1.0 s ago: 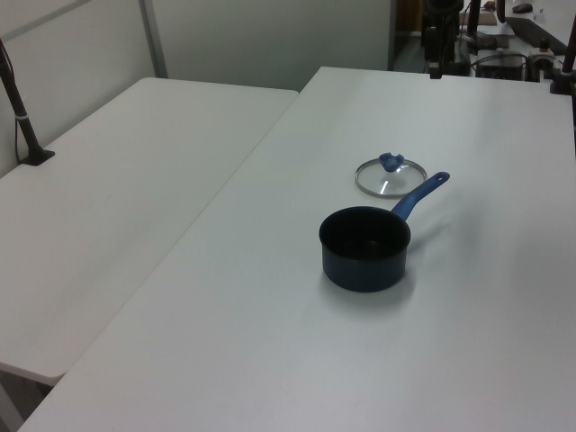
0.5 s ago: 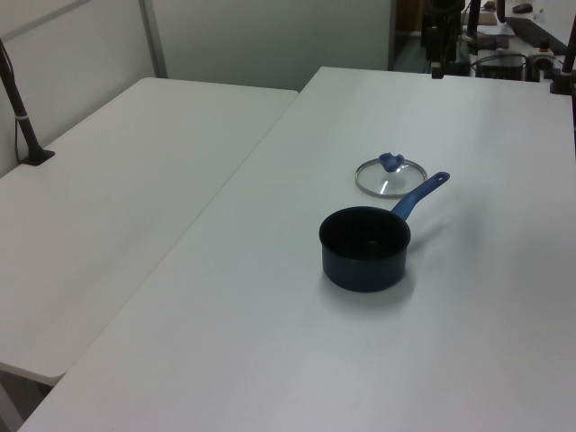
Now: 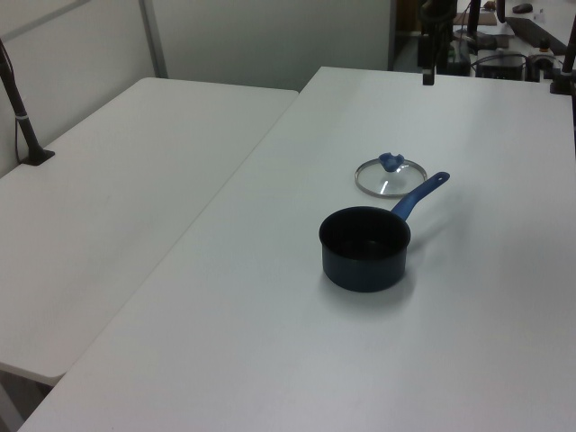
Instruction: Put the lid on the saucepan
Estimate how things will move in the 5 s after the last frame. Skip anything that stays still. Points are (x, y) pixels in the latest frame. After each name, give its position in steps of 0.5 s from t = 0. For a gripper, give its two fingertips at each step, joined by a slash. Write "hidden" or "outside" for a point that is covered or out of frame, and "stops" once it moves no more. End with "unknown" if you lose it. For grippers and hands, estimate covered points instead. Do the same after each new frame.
glass lid with blue knob: (391, 176) (391, 176) (391, 176) (391, 176) (390, 177) (393, 163) (389, 147) (379, 183) (377, 217) (369, 223) (365, 231)
gripper: (442, 69)/(429, 85) (411, 108)/(398, 125) (394, 149)/(380, 167) (393, 155)/(381, 171) (391, 159)/(383, 171) (399, 129)/(391, 140) (395, 116)/(387, 127) (376, 161)/(371, 176) (376, 197)/(370, 214) (369, 198)/(362, 216) (364, 207)/(356, 225)

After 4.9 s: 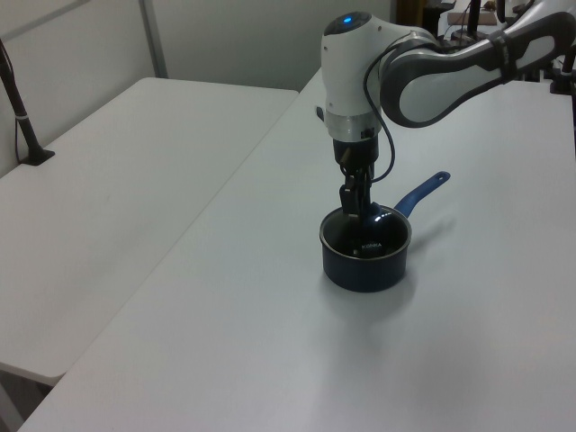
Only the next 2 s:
gripper: (364, 206)/(357, 224) (365, 199)/(354, 226) (361, 163)/(347, 187) (400, 92)/(388, 110) (418, 76)/(405, 93)

